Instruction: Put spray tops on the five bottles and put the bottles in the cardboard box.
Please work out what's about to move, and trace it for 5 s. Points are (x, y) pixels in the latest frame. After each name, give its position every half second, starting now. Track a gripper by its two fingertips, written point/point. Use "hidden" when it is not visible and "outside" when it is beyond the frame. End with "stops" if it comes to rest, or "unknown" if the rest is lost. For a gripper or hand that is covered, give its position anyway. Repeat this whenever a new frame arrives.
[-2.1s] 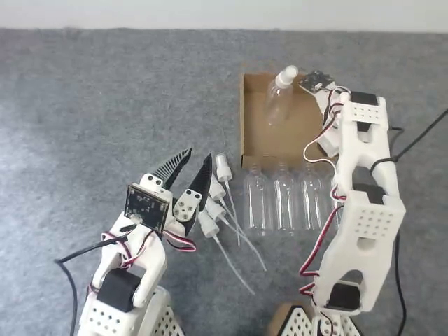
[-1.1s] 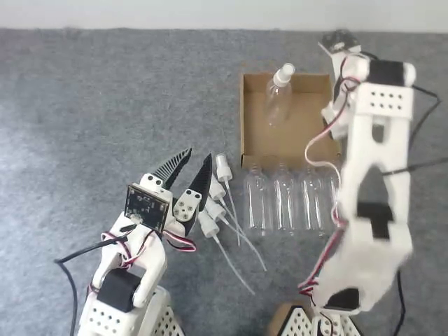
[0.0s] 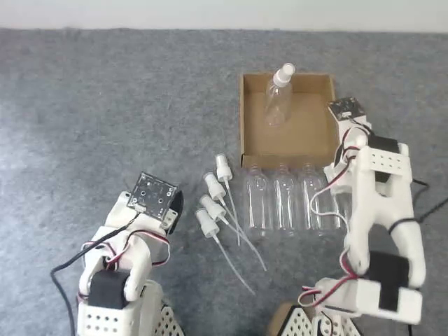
white spray top with tube: (219, 243) (219, 243) (219, 243) (219, 243) (216, 244) (197, 247) (172, 232) (169, 200) (170, 205) (173, 202) (169, 182)
left gripper: (160, 188)/(181, 192) (168, 191)/(189, 197) (178, 198)/(199, 205) (189, 214)/(210, 221) (194, 219)/(212, 222) (191, 219)/(205, 223) (176, 205)/(190, 211) (168, 175)/(182, 178) (170, 178)/(184, 182) (175, 176)/(188, 181) (167, 154)/(180, 156)
right gripper: (332, 200)/(354, 197) (355, 208)/(378, 204) (373, 215)/(398, 210) (373, 215)/(398, 210) (373, 215)/(398, 210) (373, 215)/(398, 210) (373, 215)/(398, 210) (373, 215)/(398, 210) (374, 215)/(398, 209) (378, 216)/(402, 209) (393, 203)/(417, 195)

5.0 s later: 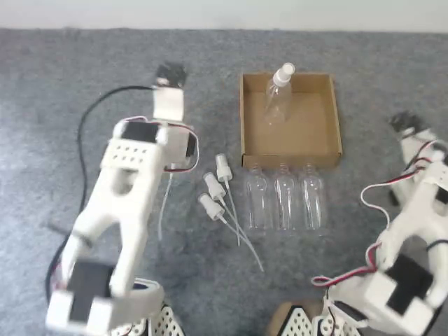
clear plastic bottle: hidden (246, 171) (233, 181) (220, 191) (220, 192) (220, 192) (219, 192) (218, 187) (220, 184) (222, 185) (223, 187)
white spray top with tube: (169, 182) (145, 161) (132, 153) (134, 148) (149, 141) (168, 147) (186, 155) (194, 162) (205, 165) (210, 163) (210, 164)
left gripper: (167, 154)/(180, 156) (128, 125)/(143, 123) (104, 121)/(121, 116) (99, 124)/(119, 119) (113, 117)/(134, 113) (138, 119)/(158, 118) (161, 125)/(180, 126) (170, 132)/(187, 133) (184, 139)/(203, 141) (182, 140)/(208, 142) (149, 130)/(181, 129)
right gripper: (393, 203)/(417, 195) (276, 180)/(299, 163) (214, 187)/(238, 163) (198, 203)/(225, 176) (199, 204)/(225, 175) (199, 204)/(225, 175) (198, 202)/(223, 173) (195, 193)/(213, 163) (197, 194)/(212, 157) (199, 190)/(218, 155) (198, 186)/(219, 156)

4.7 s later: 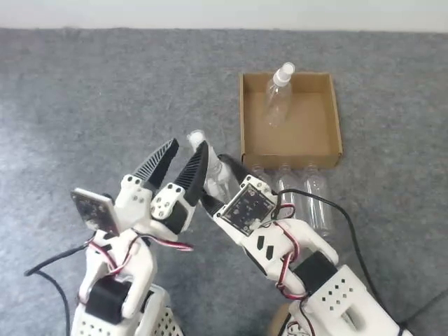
clear plastic bottle: (223, 186) (223, 188) (223, 187) (224, 187) (230, 174) (244, 141) (258, 108) (252, 102) (235, 114) hidden hidden
white spray top with tube: (209, 162) (210, 165) (211, 165) (212, 165) (219, 150) (237, 113) (254, 76) hidden hidden hidden hidden
left gripper: (175, 138)/(205, 141) (132, 125)/(165, 122) (136, 118)/(168, 115) (140, 112)/(172, 109) (149, 113)/(181, 112) (167, 126)/(199, 131) (185, 139)/(217, 149) (192, 142)/(226, 157) (190, 139)/(230, 159) (189, 141)/(234, 155) (189, 140)/(233, 155)
right gripper: (199, 189)/(219, 155) (198, 184)/(219, 157) (199, 184)/(220, 157) (201, 184)/(222, 157) (207, 169)/(230, 145) (220, 133)/(249, 114) (233, 96)/(268, 84) (228, 94)/(264, 81) (209, 115)/(244, 96) (288, 84)/(323, 70) (340, 78)/(371, 73)

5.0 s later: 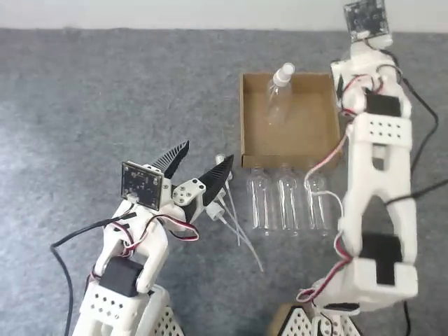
left gripper: (189, 140)/(233, 155) (189, 140)/(233, 155) (189, 140)/(233, 155) (189, 140)/(233, 155) (189, 140)/(233, 155) (189, 140)/(233, 155) (189, 140)/(233, 155) (189, 140)/(233, 155) (159, 140)/(199, 149) (121, 179)/(157, 181) (118, 191)/(152, 193)
right gripper: (340, 78)/(371, 73) (314, 76)/(344, 69) (310, 78)/(340, 71) (305, 80)/(335, 73) (301, 81)/(333, 72) (298, 78)/(342, 61) (300, 75)/(352, 55) (309, 71)/(366, 55) (313, 89)/(367, 74) (315, 129)/(356, 118) (295, 174)/(328, 162)

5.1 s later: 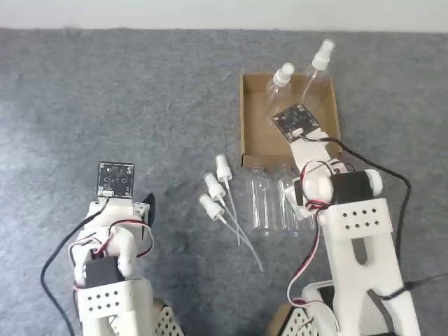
white spray top with tube: (227, 223) (227, 223) (227, 223) (227, 223) (227, 223) (227, 223) (233, 220) (225, 232) (218, 237) (211, 242) (211, 241)
clear plastic bottle: (288, 200) (288, 200) (321, 205) (354, 211) hidden hidden hidden hidden hidden hidden hidden
clear plastic bottle: (317, 200) (317, 200) (309, 200) (302, 200) stops
left gripper: (119, 192)/(152, 193) (119, 192)/(152, 193) (119, 192)/(152, 193) (119, 192)/(152, 193) (134, 176)/(166, 183) (167, 188)/(197, 196) (189, 203)/(220, 207) (193, 211)/(213, 210) (183, 212)/(207, 217) (174, 213)/(200, 224) (175, 228)/(198, 244)
right gripper: (290, 183)/(322, 171) (279, 195)/(305, 188) (309, 202)/(334, 195) (339, 209)/(363, 203) (383, 232)/(404, 220) (383, 232)/(404, 220) (383, 232)/(404, 220) (386, 235)/(407, 223) stops

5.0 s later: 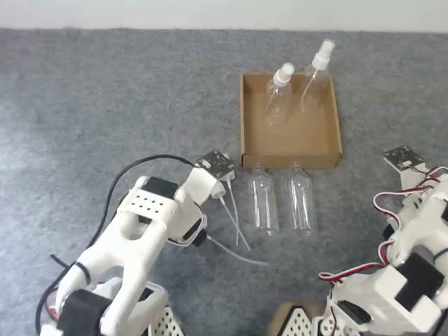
white spray top with tube: (211, 241) (186, 238) (183, 238) (170, 241) (159, 238) (157, 219) (156, 200) (161, 197) (169, 198) (169, 201) (160, 211)
left gripper: (175, 228)/(198, 244) (147, 207)/(165, 216) (149, 213)/(172, 216) (154, 213)/(172, 216) (159, 210)/(173, 213) (161, 194)/(175, 198) (163, 178)/(177, 182) (169, 174)/(182, 179) (176, 173)/(189, 179) (176, 175)/(189, 181) (165, 185)/(178, 190)
right gripper: (386, 235)/(407, 223) (386, 235)/(407, 223) (386, 235)/(407, 223) (386, 235)/(407, 223) (386, 235)/(407, 223) (386, 235)/(407, 223) (386, 235)/(407, 223) (387, 234)/(408, 223) (388, 233)/(408, 223) (387, 229)/(408, 219) (386, 212)/(409, 205)

